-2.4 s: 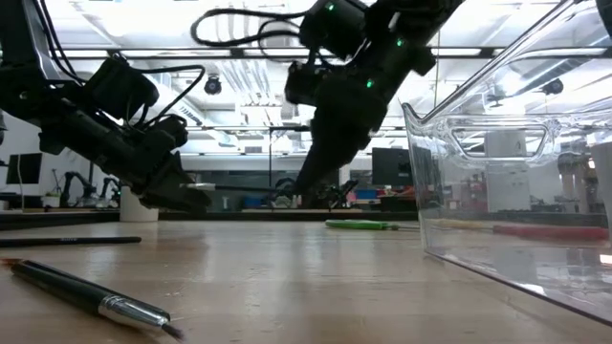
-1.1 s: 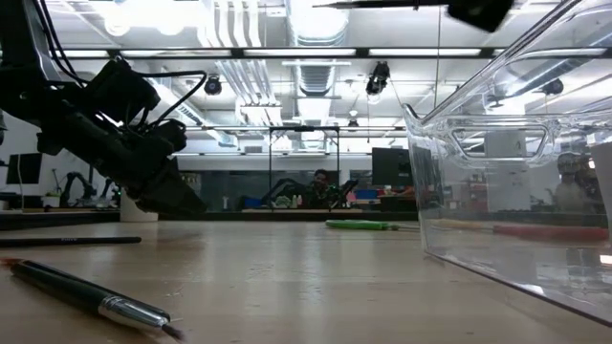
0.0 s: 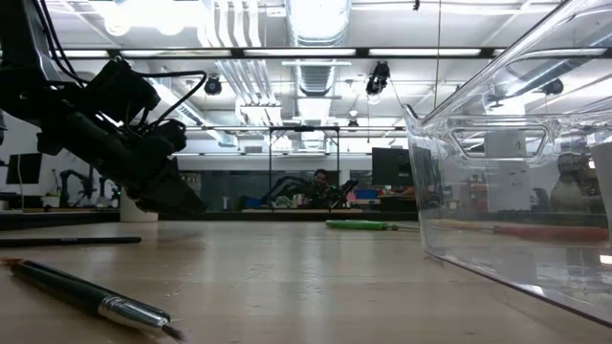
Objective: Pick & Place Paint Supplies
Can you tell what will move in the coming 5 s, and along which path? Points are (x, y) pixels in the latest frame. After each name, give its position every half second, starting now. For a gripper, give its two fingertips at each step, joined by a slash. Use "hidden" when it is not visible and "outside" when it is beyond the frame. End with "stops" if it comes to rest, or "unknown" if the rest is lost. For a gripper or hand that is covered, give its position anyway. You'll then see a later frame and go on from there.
robot's right gripper: outside outside outside outside outside outside outside outside outside (396, 15)/(393, 18) (320, 71)/(316, 75)

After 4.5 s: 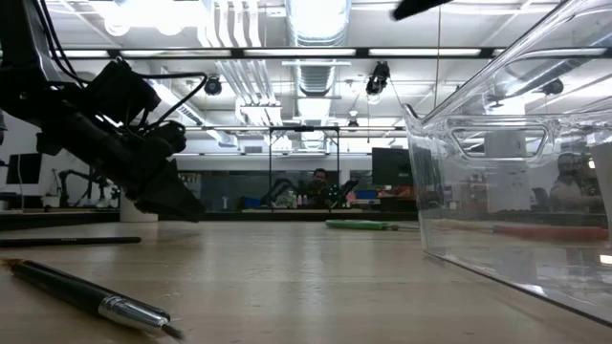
robot's right gripper: (396, 15)/(393, 18) (320, 71)/(316, 75) (261, 136)/(260, 137) (190, 149)/(191, 150) (157, 184)/(160, 184) (141, 198)/(145, 197) (133, 211)/(139, 207) (122, 214)/(130, 211) (121, 236)/(130, 232) (121, 245)/(130, 240) (137, 252)/(137, 252)

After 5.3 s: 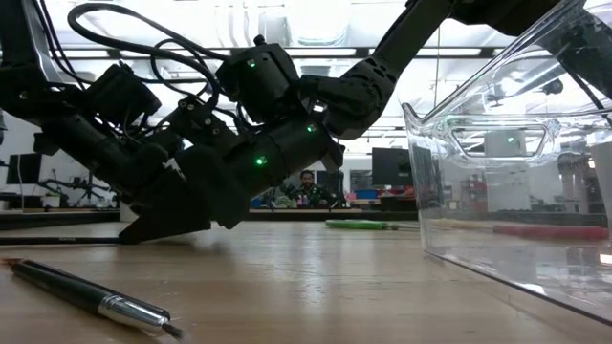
black-handled paintbrush: (67, 241) (64, 232) (61, 224) (59, 219) hidden hidden hidden hidden hidden hidden hidden
robot's right gripper: (138, 253)/(138, 253) (133, 242)/(133, 242) (123, 227)/(124, 227) (110, 178)/(111, 178) (122, 76)/(122, 77) (214, 2)/(214, 3) outside outside outside outside outside

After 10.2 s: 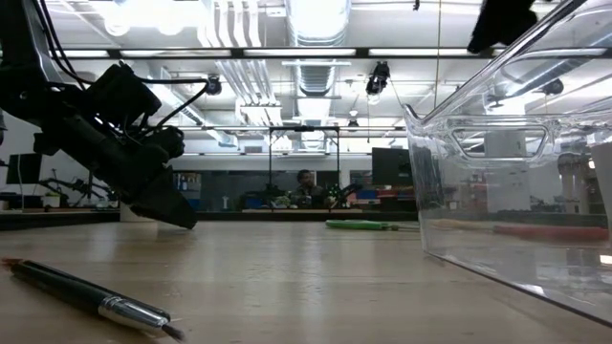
black paintbrush with silver ferrule: (90, 298) (90, 298) (90, 298) (90, 298) (90, 298) (90, 298) (90, 298) (90, 298) (76, 301) (87, 300) (88, 298)
robot's right gripper: (475, 39)/(471, 51) (394, 32)/(395, 44) (308, 70)/(316, 80) (223, 140)/(242, 147) (165, 146)/(193, 147) (95, 160)/(138, 167) (35, 224)/(93, 227) outside/(54, 255) (20, 284)/(79, 276) (38, 291)/(92, 282) (39, 262)/(90, 257)

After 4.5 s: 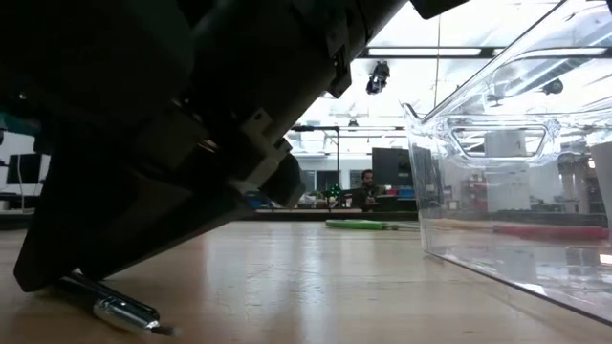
black paintbrush with orange bristles: (86, 285) (88, 284) (90, 284) (91, 284) (124, 284) (155, 280) (166, 275) (174, 270) stops
black paintbrush with silver ferrule: (87, 300) (88, 298) (89, 297) (89, 297) (73, 301) (93, 296) (127, 288) (151, 283) (158, 280) (150, 280) (143, 279)
robot's right gripper: (38, 291)/(92, 282) (39, 262)/(90, 257) (60, 249)/(105, 243) (74, 260)/(115, 251) (62, 271)/(107, 259) (102, 285)/(138, 270) (168, 285)/(192, 267) (161, 297)/(185, 277) (153, 319)/(178, 300) (162, 311)/(164, 310) (151, 274)/(153, 273)

